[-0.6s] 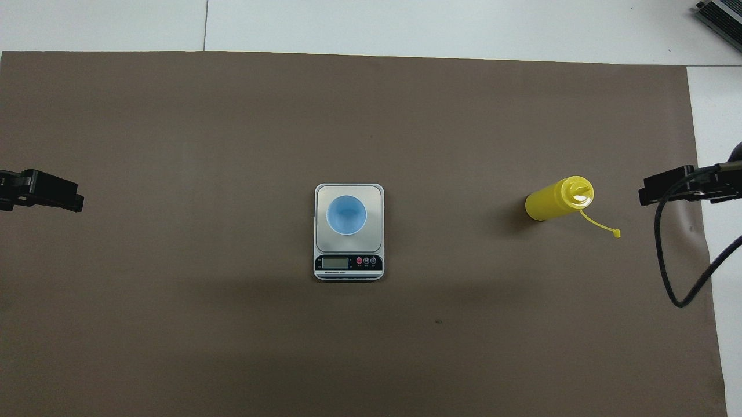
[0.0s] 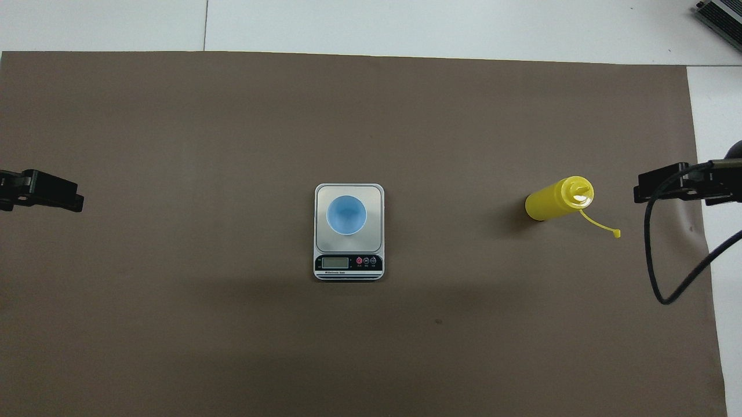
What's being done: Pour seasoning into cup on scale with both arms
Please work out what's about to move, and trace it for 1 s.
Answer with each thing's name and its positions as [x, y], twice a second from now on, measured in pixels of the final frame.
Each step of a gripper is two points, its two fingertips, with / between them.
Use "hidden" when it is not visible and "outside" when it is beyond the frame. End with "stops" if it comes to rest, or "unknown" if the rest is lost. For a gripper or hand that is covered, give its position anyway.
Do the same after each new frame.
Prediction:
robot's right gripper: [704, 196]/[637, 194] [694, 206]/[628, 201] [695, 208]/[629, 203]

